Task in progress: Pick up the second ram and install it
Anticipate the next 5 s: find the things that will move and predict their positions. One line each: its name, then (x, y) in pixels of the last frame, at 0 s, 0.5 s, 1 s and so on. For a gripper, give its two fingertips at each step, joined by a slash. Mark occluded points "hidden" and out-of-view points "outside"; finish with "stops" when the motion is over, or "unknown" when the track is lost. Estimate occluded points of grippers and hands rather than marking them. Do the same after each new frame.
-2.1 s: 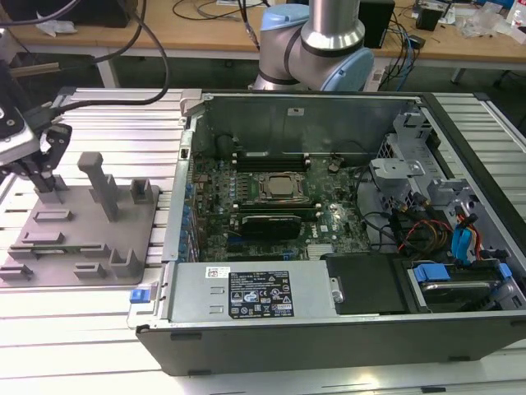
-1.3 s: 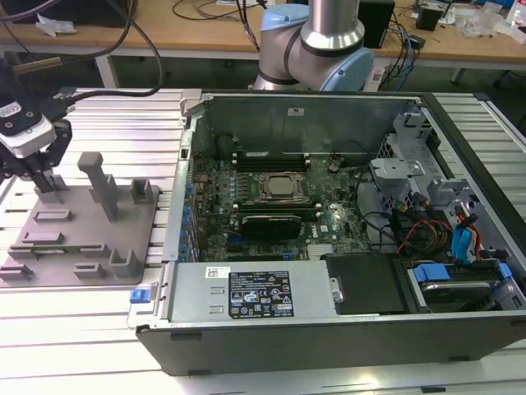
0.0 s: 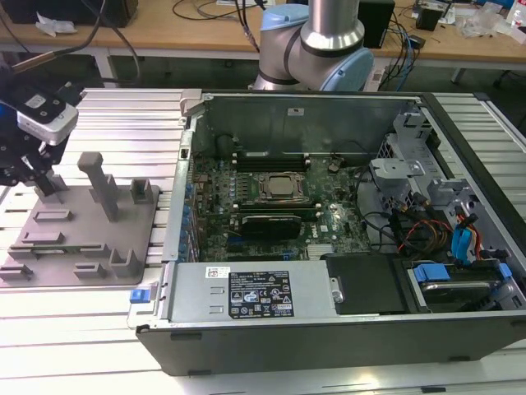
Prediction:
gripper: (57, 205)/(57, 205) (58, 206)/(58, 206) (58, 208)/(58, 208) (58, 210)/(58, 210) (58, 211)/(58, 211) (58, 212)/(58, 212) (54, 213)/(54, 213) (48, 217)/(48, 217) (48, 222)/(48, 222) (49, 229)/(49, 229) (49, 236)/(49, 236)

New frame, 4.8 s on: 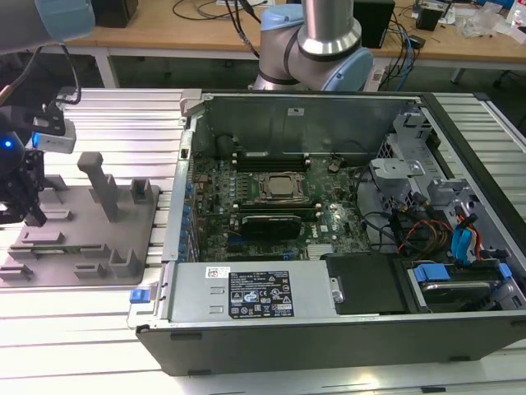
gripper: (49, 234)/(49, 234) (50, 242)/(50, 242) (53, 247)/(53, 247) (56, 250)/(56, 250) (56, 250)/(56, 250) (58, 246)/(54, 256) (59, 249)/(57, 259) (60, 251)/(57, 261) (60, 253)/(58, 263) (60, 255)/(58, 260) (59, 257)/(59, 257)

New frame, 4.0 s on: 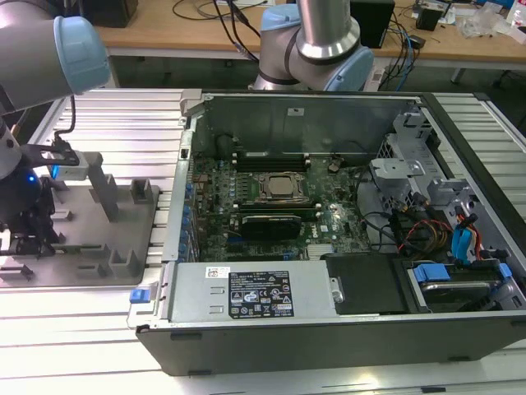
green RAM stick: (58, 250) (58, 250) (58, 249) (58, 249) (58, 249) (58, 248) (58, 248) (57, 247) (56, 246) (53, 243) (49, 236)
gripper: (60, 253)/(58, 263) (60, 255)/(58, 260) (59, 257)/(59, 257) (59, 257)/(59, 257) (60, 257)/(60, 257) (60, 257)/(60, 257) (59, 257)/(59, 257) (59, 257)/(59, 257) (57, 254)/(57, 254) (55, 251)/(55, 251) (51, 247)/(51, 247)

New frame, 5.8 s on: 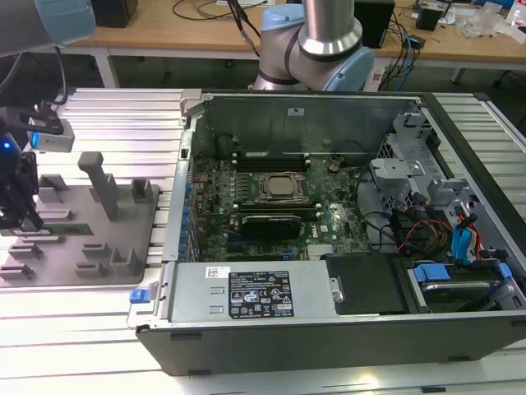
green RAM stick: (44, 230) (41, 226) (39, 222) (35, 217) (27, 208) (18, 196) (12, 184) (7, 172) (1, 160) (0, 156) (0, 155)
gripper: (45, 239)/(45, 239) (43, 237)/(43, 237) (40, 234)/(40, 234) (37, 230)/(37, 230) (33, 224)/(33, 224) (23, 213)/(23, 213) (14, 201)/(14, 201) outside outside stops

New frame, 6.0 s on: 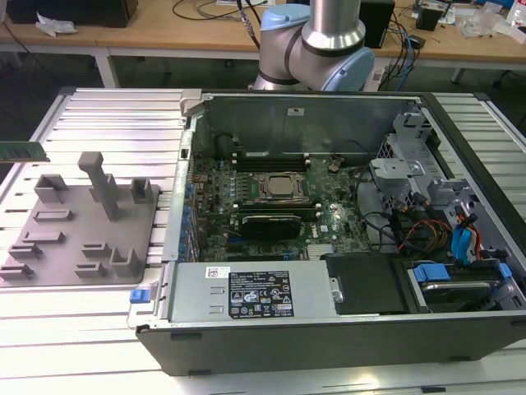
green RAM stick: (0, 152) (0, 151) (0, 150) (0, 150) (3, 150) (8, 150) (15, 149) (30, 149) (44, 149) (57, 149) (70, 149)
gripper: outside outside outside outside (9, 168)/(9, 168) (14, 168)/(14, 168) (20, 168)/(20, 168) (30, 167)/(30, 167) (47, 167)/(47, 167) (64, 166)/(64, 166) (72, 166)/(72, 166)

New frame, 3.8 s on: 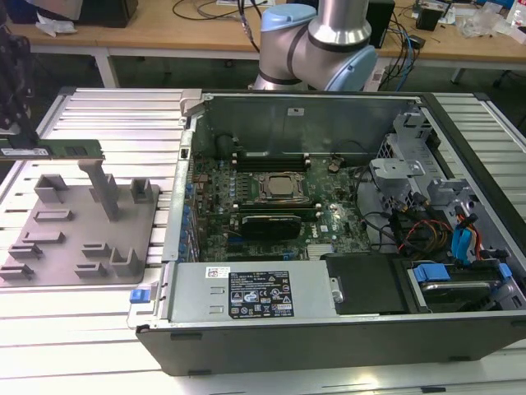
green RAM stick: (39, 149) (52, 149) (65, 149) (77, 149) (90, 149) (105, 149) (121, 149) (136, 149) (148, 149) (162, 149) (177, 149)
gripper: (40, 167)/(40, 167) (58, 167)/(58, 167) (70, 166)/(70, 166) (78, 166)/(78, 166) (90, 166)/(90, 166) (98, 165)/(98, 165) (117, 165)/(117, 165) (133, 164)/(133, 164) (145, 164)/(145, 164) (156, 163)/(156, 163) (169, 163)/(169, 163)

